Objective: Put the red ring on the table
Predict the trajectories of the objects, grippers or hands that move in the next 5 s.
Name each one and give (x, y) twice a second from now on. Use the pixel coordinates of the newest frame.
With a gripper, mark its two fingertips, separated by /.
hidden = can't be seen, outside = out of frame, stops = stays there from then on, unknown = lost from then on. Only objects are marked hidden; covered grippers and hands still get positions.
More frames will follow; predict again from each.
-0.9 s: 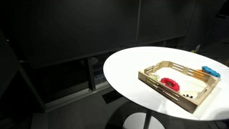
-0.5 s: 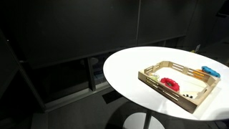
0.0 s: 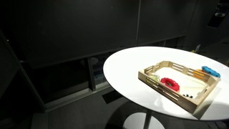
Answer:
red ring: (170, 85) (170, 85) (170, 85) (170, 85) (170, 85) (170, 85) (170, 85) (170, 85) (170, 85) (168, 83) (169, 77)
gripper: (214, 26)/(212, 27) (208, 42)/(203, 48) (204, 49)/(198, 56) (206, 55)/(198, 62) (198, 65)/(189, 72) (193, 69)/(185, 76) (191, 73)/(182, 80) (184, 73)/(176, 81) (178, 74)/(170, 81) (172, 78)/(168, 82) (171, 76)/(168, 77)

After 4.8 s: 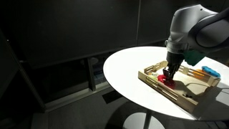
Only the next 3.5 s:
red ring: (166, 82) (172, 70) (192, 59) (207, 57) (217, 58) (218, 64) (215, 68) (216, 72)
gripper: (170, 78)/(168, 80) (176, 69)/(173, 70) (198, 57)/(194, 59) (217, 53)/(213, 55) (227, 55)/(222, 58) (226, 61)/(220, 63) (227, 60)/(215, 66) (226, 61)/(210, 67)

